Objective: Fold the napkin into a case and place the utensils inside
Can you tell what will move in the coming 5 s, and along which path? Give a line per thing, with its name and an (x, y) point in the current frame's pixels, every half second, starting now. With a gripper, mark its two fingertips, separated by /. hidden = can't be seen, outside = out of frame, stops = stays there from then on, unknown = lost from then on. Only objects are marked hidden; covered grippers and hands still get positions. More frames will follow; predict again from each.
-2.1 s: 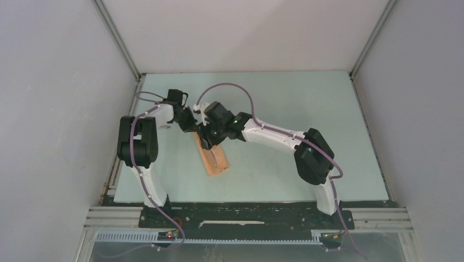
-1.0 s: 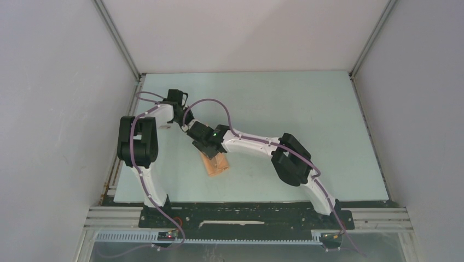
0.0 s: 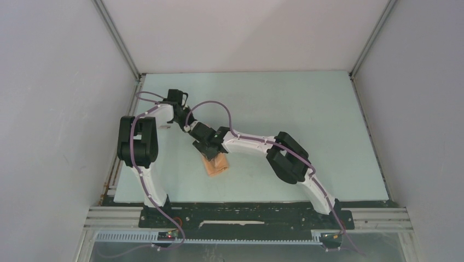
robot's left gripper: (200, 131)/(200, 131) (198, 132)/(200, 130) (190, 155)/(197, 149) (206, 157)/(206, 157) (206, 157)/(206, 157) (204, 158)/(204, 158) (192, 156)/(193, 155) (200, 131)/(200, 131) (201, 138)/(201, 138) (201, 138)/(201, 138) (200, 132)/(201, 132)
robot's right gripper: (210, 155)/(215, 149) (212, 151)/(212, 151) (212, 151)/(212, 151) (211, 152)/(211, 152) (207, 151)/(207, 151) (205, 155)/(205, 155) (205, 155)/(205, 155) (205, 155)/(205, 155) (204, 155)/(209, 153) (212, 167)/(217, 165) (210, 154)/(216, 152)

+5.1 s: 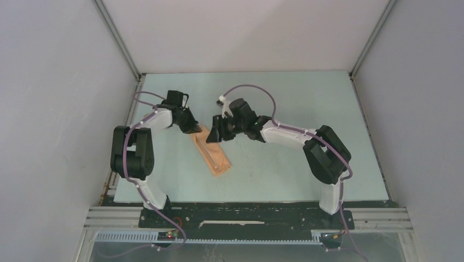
robot's left gripper: (201, 131)/(201, 131) (192, 126)/(195, 125) (193, 133)/(195, 133) (192, 133)/(195, 132) (194, 134)/(197, 133) (195, 131)/(195, 131) (197, 132)/(198, 132) (192, 125)/(192, 125) (195, 132)/(195, 132) (194, 133)/(195, 133) (177, 138)/(182, 135)
robot's right gripper: (208, 140)/(214, 139) (202, 126)/(204, 126) (199, 129)/(200, 130) (200, 133)/(200, 133) (198, 134)/(198, 134) (197, 134)/(197, 134) (195, 134)/(195, 134) (195, 134)/(195, 134) (196, 134)/(196, 134) (196, 126)/(199, 126) (202, 166)/(212, 152)

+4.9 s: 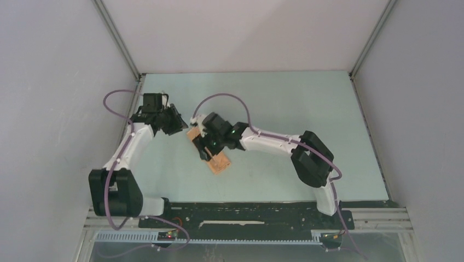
orange cloth napkin: (210, 150) (209, 149) (209, 149) (216, 157) (239, 161) (255, 156) (261, 153) (258, 150) (256, 149) (256, 149) (255, 160)
robot's left gripper: (182, 129)/(187, 126) (169, 144)/(174, 140) (166, 142)/(171, 139) (166, 141)/(171, 137) (176, 142)/(181, 139) (201, 141)/(206, 139) (247, 129)/(249, 128) (247, 135)/(249, 134) (234, 119)/(240, 116) (206, 123)/(213, 121) (204, 127)/(211, 125)
robot's right gripper: (203, 157)/(212, 147) (204, 162)/(214, 147) (212, 153)/(212, 153) (218, 158)/(218, 158) (240, 162)/(240, 162) (265, 151)/(267, 154) (257, 152)/(265, 152) (267, 173)/(275, 175) (259, 153)/(272, 153) (234, 128)/(248, 127) (228, 156)/(240, 154)

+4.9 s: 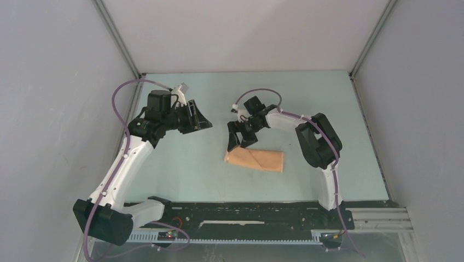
orange cloth napkin: (254, 159) (258, 174) stops
robot's left gripper: (204, 127)/(211, 125) (211, 146)/(217, 144) (243, 178)/(243, 178) (237, 182)/(240, 182) (234, 183)/(236, 183) (231, 172)/(237, 172) (221, 170)/(229, 170) (158, 138)/(167, 124) (156, 118)/(159, 104) (154, 123)/(154, 113) (155, 118)/(155, 117)
robot's right gripper: (229, 151)/(240, 149) (235, 165)/(249, 163) (264, 162)/(272, 168) (267, 161)/(274, 168) (264, 150)/(270, 159) (268, 153)/(277, 159) (269, 167)/(280, 173) (262, 162)/(275, 164) (263, 165)/(276, 166) (268, 163)/(281, 165) (270, 161)/(283, 163)

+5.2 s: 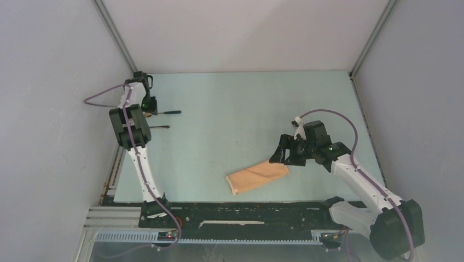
gold spoon with dark handle: (162, 113) (200, 103) (257, 133) (255, 163) (253, 176) (261, 167) (274, 155) (280, 158) (267, 162) stops
robot's left gripper: (156, 114)/(156, 114) (194, 100)/(194, 100) (262, 120)/(262, 120) (260, 153)/(260, 153) (262, 167)/(262, 167) (261, 162)/(259, 160) (242, 161)/(244, 160) (235, 191)/(235, 191) (235, 190)/(235, 190) (235, 190)/(237, 190) (233, 179)/(234, 179)
robot's right gripper: (270, 161)/(283, 163) (271, 154)/(286, 156) (276, 130)/(282, 132) (273, 141)/(273, 136) (266, 156)/(264, 151) (268, 155)/(268, 155) (296, 145)/(296, 145) (297, 149)/(297, 149) (283, 151)/(283, 151) (282, 154)/(282, 154) (287, 153)/(287, 153)

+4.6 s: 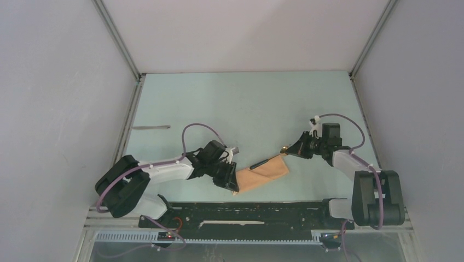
gold spoon with dark handle: (270, 158) (268, 162) (264, 165) (259, 167) stops
robot's left gripper: (235, 189)/(238, 190) (232, 181)/(232, 181) (232, 183)/(232, 183) (232, 184)/(232, 184) (232, 183)/(232, 183) (226, 176)/(229, 177) (190, 152)/(199, 148) (161, 142)/(168, 125) (155, 132)/(156, 118) (156, 131)/(155, 125) (157, 130)/(157, 130)
robot's right gripper: (286, 151)/(286, 151) (285, 154)/(285, 154) (276, 157)/(276, 157) (272, 162)/(272, 162) (269, 163)/(269, 163) (269, 163)/(272, 165) (267, 156)/(281, 162) (276, 140)/(293, 143) (278, 147)/(296, 149) stops

